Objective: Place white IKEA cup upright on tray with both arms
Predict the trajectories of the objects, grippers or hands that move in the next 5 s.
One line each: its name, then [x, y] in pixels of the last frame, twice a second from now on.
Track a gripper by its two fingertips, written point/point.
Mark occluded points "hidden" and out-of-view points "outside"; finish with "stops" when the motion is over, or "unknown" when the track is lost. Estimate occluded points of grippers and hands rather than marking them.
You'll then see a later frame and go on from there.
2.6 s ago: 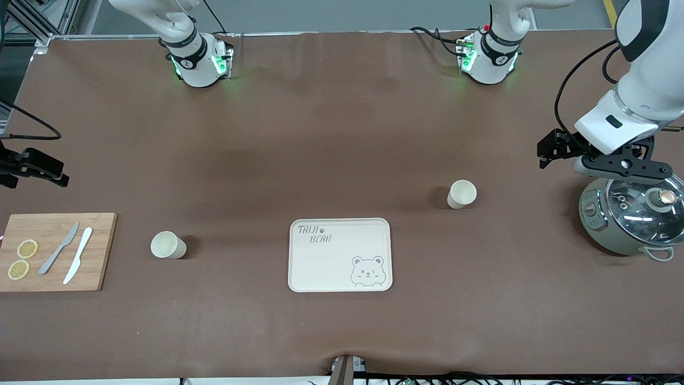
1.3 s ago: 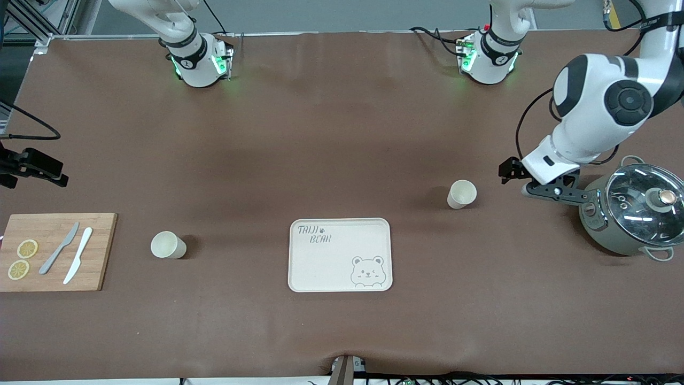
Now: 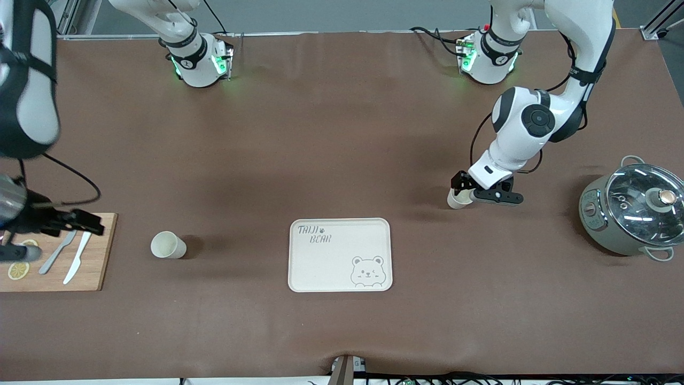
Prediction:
white cup: [168, 245] [168, 245] [168, 245] [168, 245] [168, 245] [168, 245] [168, 245] [168, 245] [170, 246] [169, 253] [191, 251]
white cup: [462, 194] [462, 194] [462, 194] [462, 194] [462, 194] [461, 195] [459, 198] [435, 219] [403, 235] [376, 237] [372, 235]
robot's left gripper: [456, 193]/[485, 197] [456, 193]/[485, 197] [458, 192]/[486, 196] [457, 194]/[484, 197] [456, 194]/[483, 197] [459, 196]/[474, 198] [465, 204]/[466, 204] [441, 223]/[443, 223] [409, 238]/[410, 238] [384, 240]/[385, 240] [380, 238]/[381, 238]
robot's right gripper: [62, 233]/[101, 231] [109, 250]/[142, 248] [119, 262]/[150, 258] [117, 259]/[148, 252] [129, 257]/[158, 250] [134, 254]/[162, 248] [136, 256]/[165, 250] [143, 256]/[165, 251] [157, 254]/[162, 253] [157, 258]/[158, 258] [179, 254]/[180, 254]

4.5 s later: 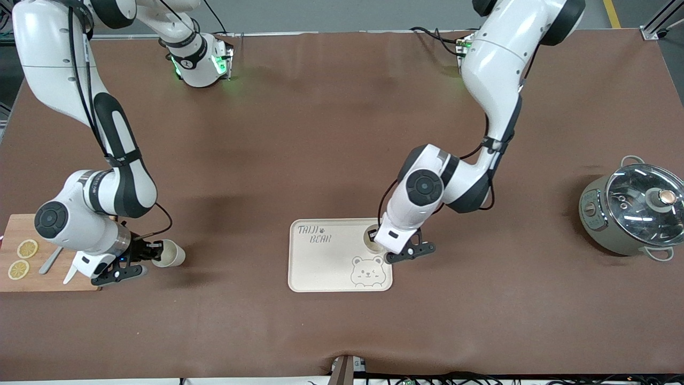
white cup: [168, 253] [189, 251] [241, 246] [292, 241] [314, 244] stops
robot's left gripper: [384, 240]/[385, 240] [380, 238]/[381, 238] [376, 238]/[383, 236] [371, 239]/[398, 231] [429, 248]/[462, 240] [524, 259]/[561, 258] [561, 263]/[597, 267] [517, 251]/[551, 254] [540, 190]/[580, 194] [576, 165]/[620, 169] [577, 167]/[622, 173]
robot's right gripper: [157, 258]/[158, 258] [177, 254]/[178, 254] [247, 239]/[248, 239] [286, 238]/[287, 239] [305, 244]/[306, 244] [305, 248]/[306, 248] [307, 247]/[308, 247] [294, 248]/[316, 252] [261, 201]/[295, 207] [157, 151]/[198, 152] [74, 156]/[116, 150]

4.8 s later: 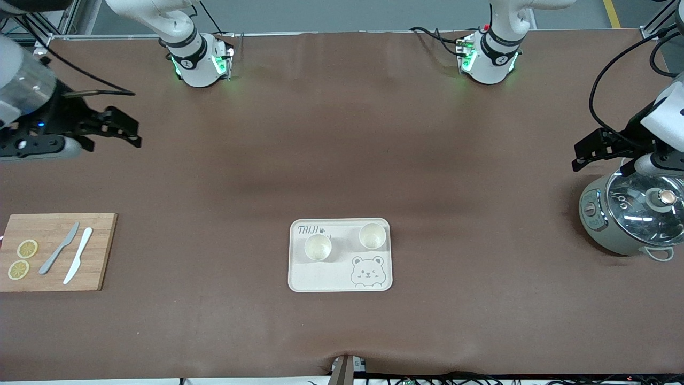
robot's left gripper: [575, 168]/[620, 173] [573, 166]/[618, 172] [569, 167]/[614, 173] [552, 165]/[596, 171] [554, 169]/[598, 174] [545, 175]/[588, 182] [539, 171]/[581, 178] [540, 170]/[582, 178] [532, 168]/[575, 177] stops
robot's right gripper: [94, 147]/[138, 143] [63, 170]/[104, 163] [60, 170]/[102, 163] [43, 172]/[86, 167] [34, 177]/[77, 173] [14, 177]/[55, 174] [7, 180]/[49, 178] stops

